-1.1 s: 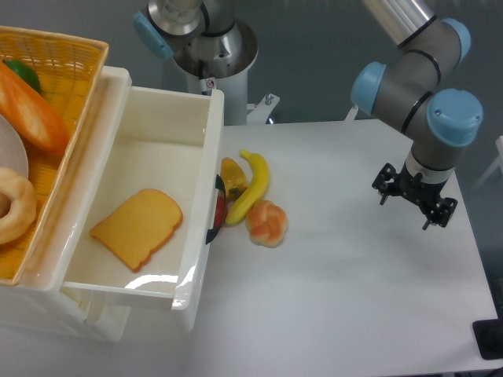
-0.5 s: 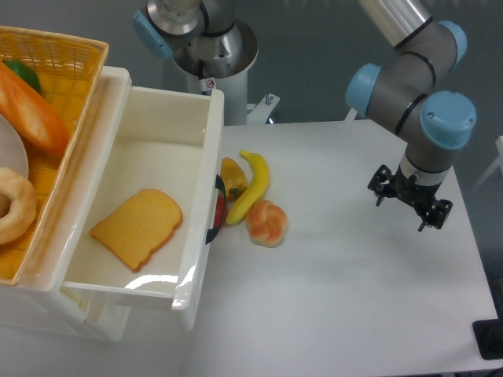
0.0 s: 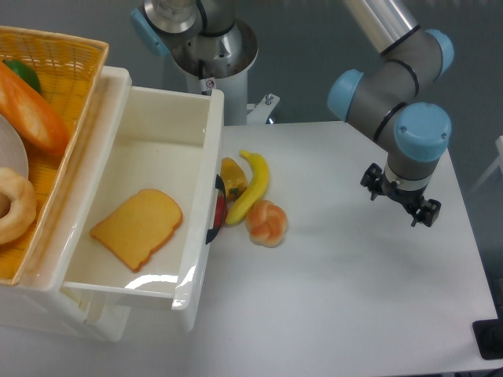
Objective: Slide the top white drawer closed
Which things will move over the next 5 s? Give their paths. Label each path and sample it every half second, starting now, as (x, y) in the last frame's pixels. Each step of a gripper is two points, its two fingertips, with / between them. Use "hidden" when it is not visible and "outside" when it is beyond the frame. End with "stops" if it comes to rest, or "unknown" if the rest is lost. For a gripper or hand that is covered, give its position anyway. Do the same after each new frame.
white drawer with black handle: (145, 200) (145, 200) (145, 200) (145, 200) (145, 200) (145, 200) (138, 198) (119, 197) (99, 195) (81, 194) (63, 193)
slice of toast: (138, 228) (138, 228) (138, 228) (138, 228) (138, 228) (138, 227) (131, 226) (114, 224) (96, 223) hidden hidden
gripper: (415, 221)/(377, 197) (374, 232)/(333, 216) (304, 226)/(304, 226) (267, 210)/(267, 210) (241, 214)/(241, 214) (229, 215)/(229, 215) (220, 209)/(220, 209) (202, 207)/(202, 207) (180, 207)/(180, 207) (160, 206)/(160, 206) (144, 205)/(144, 205)

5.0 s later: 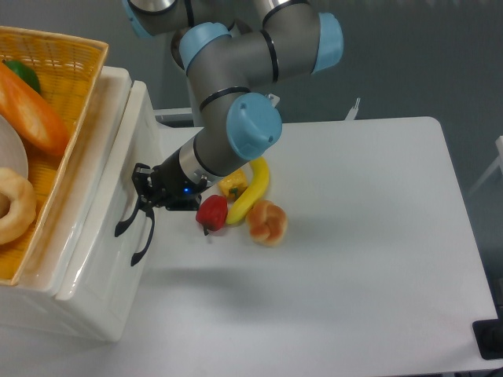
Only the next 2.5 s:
gripper: (144, 205)/(144, 205) (137, 213)/(137, 213) (197, 229)/(179, 222) (296, 226)/(249, 214) (393, 227)/(346, 212) (440, 231)/(399, 207)

